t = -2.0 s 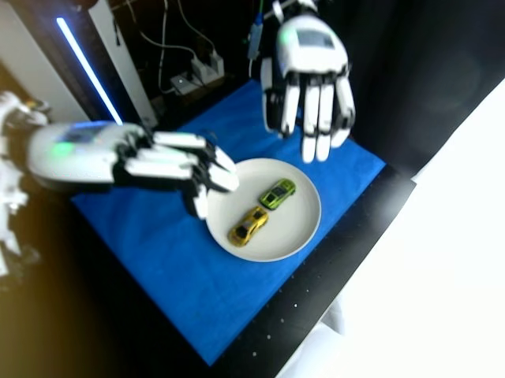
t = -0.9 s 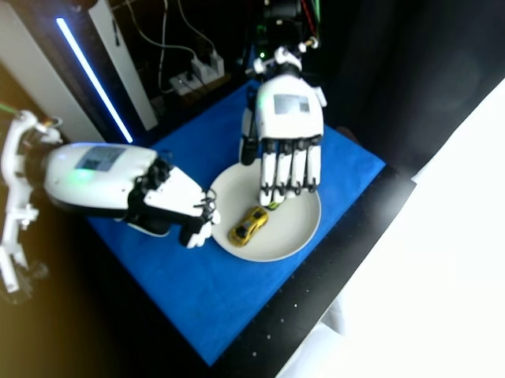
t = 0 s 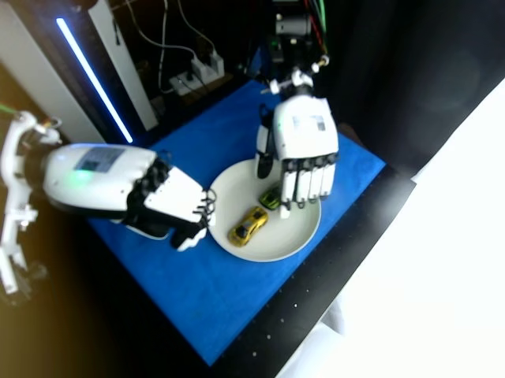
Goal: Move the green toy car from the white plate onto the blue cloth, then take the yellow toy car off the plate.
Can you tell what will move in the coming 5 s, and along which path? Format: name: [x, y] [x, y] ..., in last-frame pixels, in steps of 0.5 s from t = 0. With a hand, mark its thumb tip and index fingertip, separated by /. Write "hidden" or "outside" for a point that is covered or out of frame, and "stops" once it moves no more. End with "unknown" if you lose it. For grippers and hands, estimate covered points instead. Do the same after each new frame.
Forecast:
green toy car: [278, 194] [278, 194] [279, 194] [280, 192] [278, 181] [277, 170] [267, 145] [247, 115] [233, 112] [227, 119] [227, 119]
left robot hand: [164, 233]/[207, 224] [166, 235]/[208, 224] [166, 235]/[207, 223] [166, 234]/[207, 223] [165, 233]/[207, 222] [164, 232]/[207, 221] [165, 231]/[209, 220] [167, 230]/[212, 222] [167, 231]/[213, 226] [168, 228]/[213, 226] [180, 221]/[225, 225]
right robot hand: [263, 176]/[284, 217] [264, 181]/[284, 220] [268, 184]/[283, 214] [271, 184]/[282, 208] [271, 175]/[282, 195] [271, 167]/[282, 182] [261, 143]/[270, 156] [239, 113]/[245, 125] [224, 110]/[231, 124] [214, 108]/[239, 137] [216, 97]/[258, 131]

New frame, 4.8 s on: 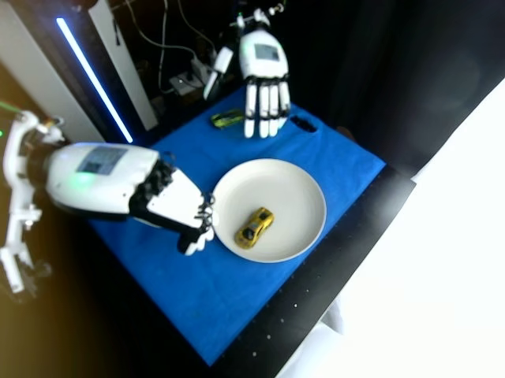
left robot hand: [169, 224]/[213, 226] [197, 217]/[243, 223] [228, 213]/[271, 224] [236, 211]/[277, 219] [239, 209]/[278, 213] [242, 212]/[278, 217] [243, 216]/[279, 226] [244, 220]/[280, 232] [245, 219]/[281, 230] [246, 219]/[284, 230] [248, 219]/[287, 230]
right robot hand: [207, 98]/[249, 136] [229, 95]/[271, 123] [229, 97]/[273, 124] [230, 97]/[272, 123] [230, 97]/[270, 123] [230, 98]/[269, 123] stops

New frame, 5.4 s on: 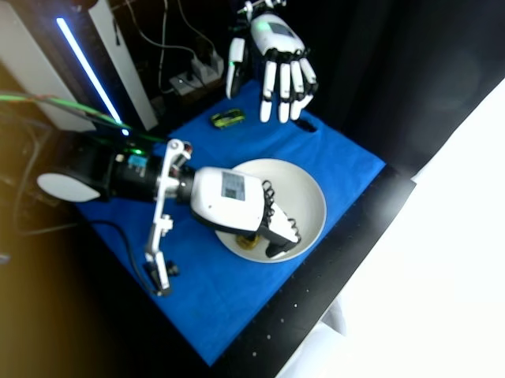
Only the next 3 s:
yellow toy car: [255, 229] [255, 230] [252, 229] [248, 228] hidden [177, 178] [172, 181]
left robot hand: [247, 220]/[284, 232] [246, 222]/[275, 232] [243, 222]/[267, 229] [228, 217]/[252, 218] [197, 202]/[224, 197] [162, 178]/[190, 172] [157, 183]/[181, 178]

